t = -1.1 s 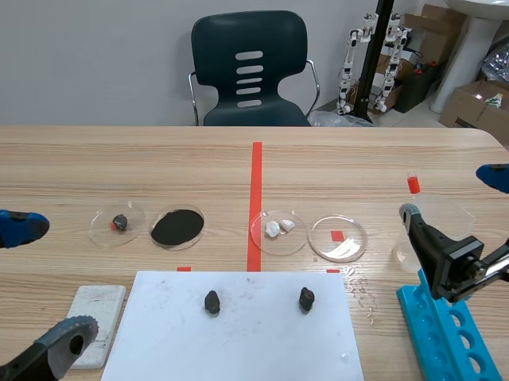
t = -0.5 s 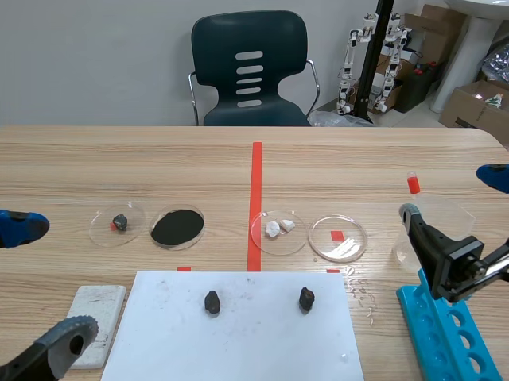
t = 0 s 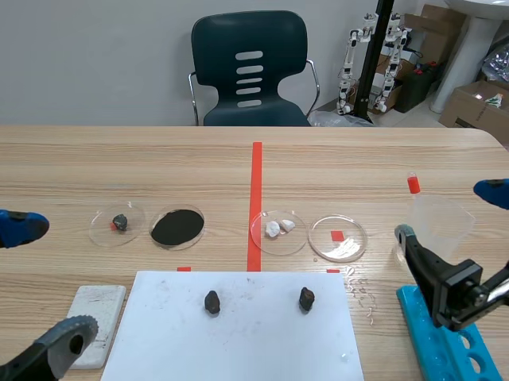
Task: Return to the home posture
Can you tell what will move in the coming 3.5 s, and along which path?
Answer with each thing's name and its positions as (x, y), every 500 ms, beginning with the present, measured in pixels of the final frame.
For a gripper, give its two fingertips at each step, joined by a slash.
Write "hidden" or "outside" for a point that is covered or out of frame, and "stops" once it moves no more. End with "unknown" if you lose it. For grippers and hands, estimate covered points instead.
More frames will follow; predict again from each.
right gripper: (476, 189)/(402, 229) (457, 225)/(382, 290) (441, 253)/(365, 337) (441, 246)/(363, 330) stops

